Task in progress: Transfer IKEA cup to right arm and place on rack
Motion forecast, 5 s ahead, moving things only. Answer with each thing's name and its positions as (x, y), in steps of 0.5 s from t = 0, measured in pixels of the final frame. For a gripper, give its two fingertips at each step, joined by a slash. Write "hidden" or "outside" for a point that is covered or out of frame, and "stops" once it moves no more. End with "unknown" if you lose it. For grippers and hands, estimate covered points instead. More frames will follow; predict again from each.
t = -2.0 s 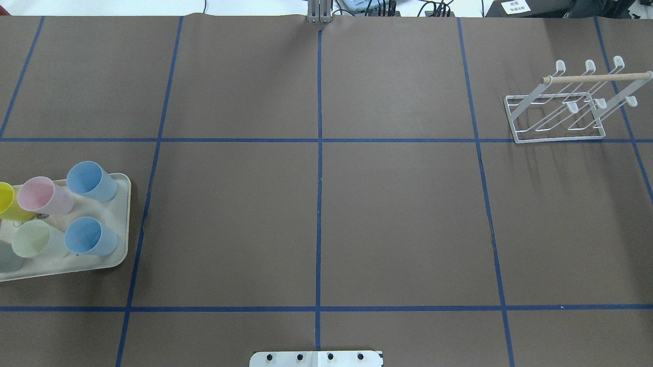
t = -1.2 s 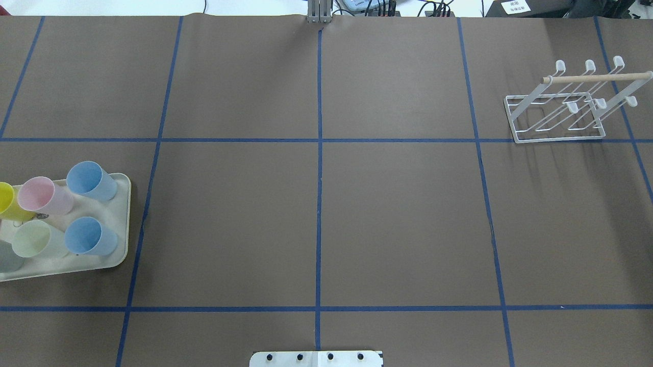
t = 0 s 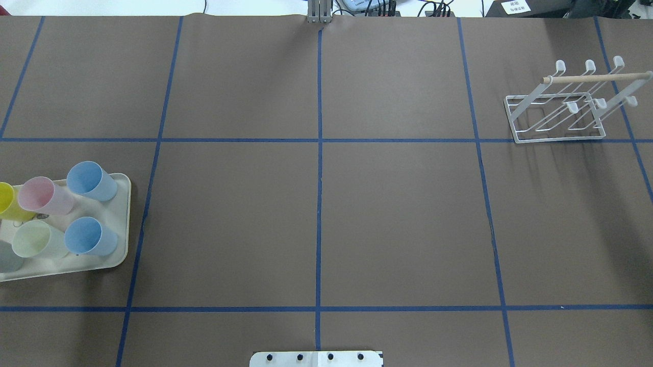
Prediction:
grey cup: (5, 257) (5, 257) (5, 257) (5, 257) (5, 255) (3, 251) hidden hidden hidden hidden (40, 59)
robot's left gripper: outside outside outside outside outside outside outside outside outside outside (1, 74)/(2, 74)
robot's right gripper: outside outside outside outside outside outside outside outside (627, 65)/outside (569, 56)/(607, 58) (492, 53)/(527, 61)

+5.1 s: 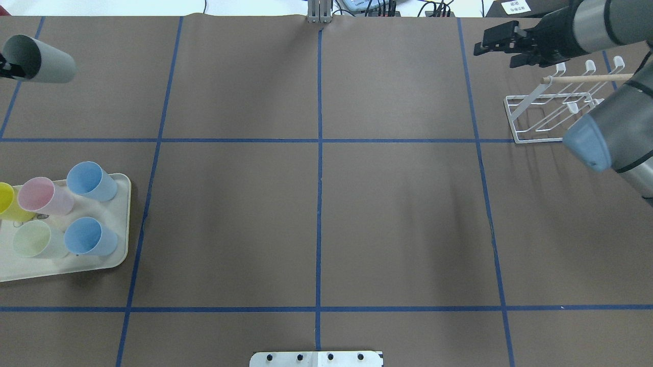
grey cup: (40, 59) (111, 47) (169, 39) (220, 45) (259, 57) (274, 56) (287, 56) (297, 53) (303, 58) (309, 66) (312, 69)
robot's left gripper: (19, 73)/(20, 73) (101, 63)/(102, 62) (171, 66)/(171, 65) (222, 76)/(221, 75) (265, 83)/(265, 82) (272, 85)/(272, 84) (283, 82)/(283, 81) (293, 79)/(293, 77) (297, 83)/(297, 81) (306, 93)/(305, 92) (309, 93)/(309, 92)
robot's right gripper: (477, 52)/(510, 63) (401, 43)/(425, 71) (366, 17)/(386, 60) (350, 12)/(365, 60) (339, 27)/(354, 74) (327, 36)/(343, 82) (319, 42)/(335, 87) (317, 45)/(332, 90) (315, 45)/(330, 91) (311, 42)/(326, 88) (308, 47)/(322, 92)

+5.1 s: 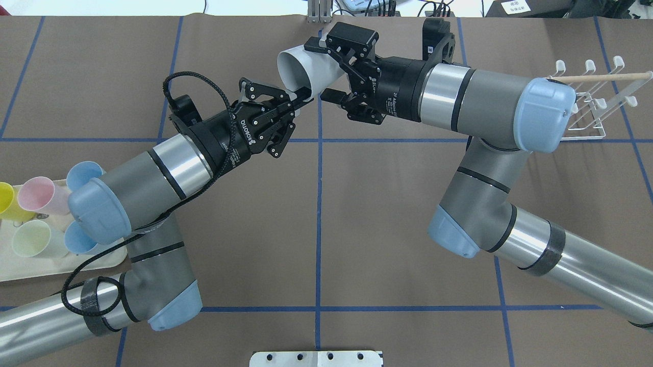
grey cup: (312, 69) (317, 65) (321, 61) (328, 55) (360, 32) (422, 10) (502, 2) (561, 1) (612, 13) (634, 22) (634, 26)
robot's left gripper: (310, 93)/(309, 92) (311, 96)/(310, 95) (310, 110)/(303, 82) (305, 120)/(292, 72) (305, 123)/(297, 78) (295, 122)/(300, 86) (279, 121)/(307, 97) (235, 125)/(274, 107) (216, 129)/(258, 113) stops
robot's right gripper: (307, 47)/(322, 92) (305, 52)/(317, 88) (310, 49)/(320, 83) (323, 32)/(332, 67) (350, 12)/(361, 42) outside/(433, 13) outside outside (603, 1)/(639, 1) (618, 21)/(652, 19) (618, 26)/(652, 24)

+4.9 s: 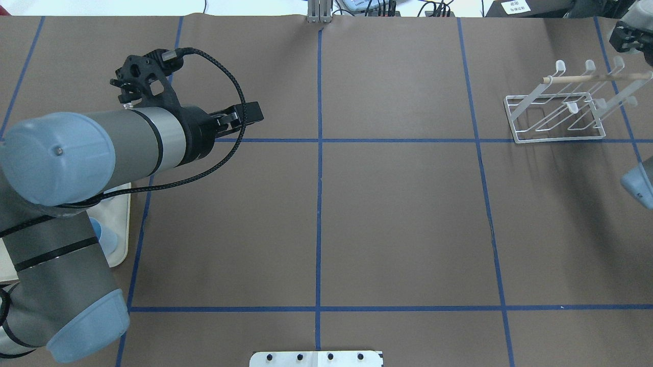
grey cup: (635, 25) (633, 31) (631, 37) (630, 43) (630, 46) (630, 48) (610, 74) stops
robot's left gripper: (215, 130)/(257, 115) (215, 131)/(257, 115) (215, 131)/(257, 116) (215, 131)/(257, 116) (216, 132)/(257, 116) (216, 132)/(258, 116) (216, 132)/(258, 116) (215, 131)/(257, 115) (187, 124)/(229, 108) (80, 129)/(124, 120) outside/(38, 172)
robot's right gripper: (618, 26)/(652, 23) (614, 31)/(648, 29) (610, 38)/(644, 35) (608, 43)/(641, 40) (607, 47)/(640, 44) (609, 48)/(642, 45) (606, 49)/(650, 46) (605, 38)/(648, 36) (614, 3)/outside outside outside/(597, 13)

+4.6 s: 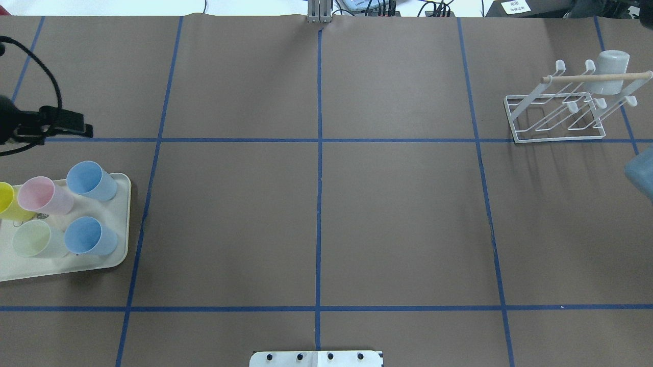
robot's left gripper: (42, 141)/(88, 135) outside/(34, 179) outside/(23, 194) outside outside outside outside outside outside outside outside
robot's right gripper: outside (549, 1)/(582, 22) (504, 20)/(533, 46) (470, 30)/(497, 57) (462, 35)/(489, 62) stops

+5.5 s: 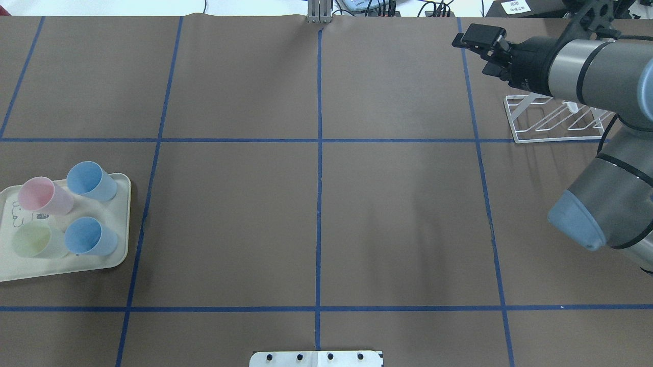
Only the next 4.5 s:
yellow cup: hidden (0, 81) (61, 58) (124, 46) (176, 43) (209, 58) (238, 72) (251, 76) (260, 80) (267, 84)
robot's left gripper: outside outside (26, 58)/(27, 57) (113, 64)/(113, 63) (171, 64)/(171, 63) (217, 79)/(217, 77) (241, 96)/(240, 94) (253, 100)/(253, 99) (262, 102)/(261, 101) (269, 107)/(269, 106)
robot's right gripper: (455, 42)/(483, 67) (450, 47)/(478, 72) (434, 49)/(457, 77) (392, 48)/(411, 83) (329, 56)/(350, 96) (298, 52)/(317, 97) (285, 51)/(300, 99) (279, 54)/(294, 102) stops

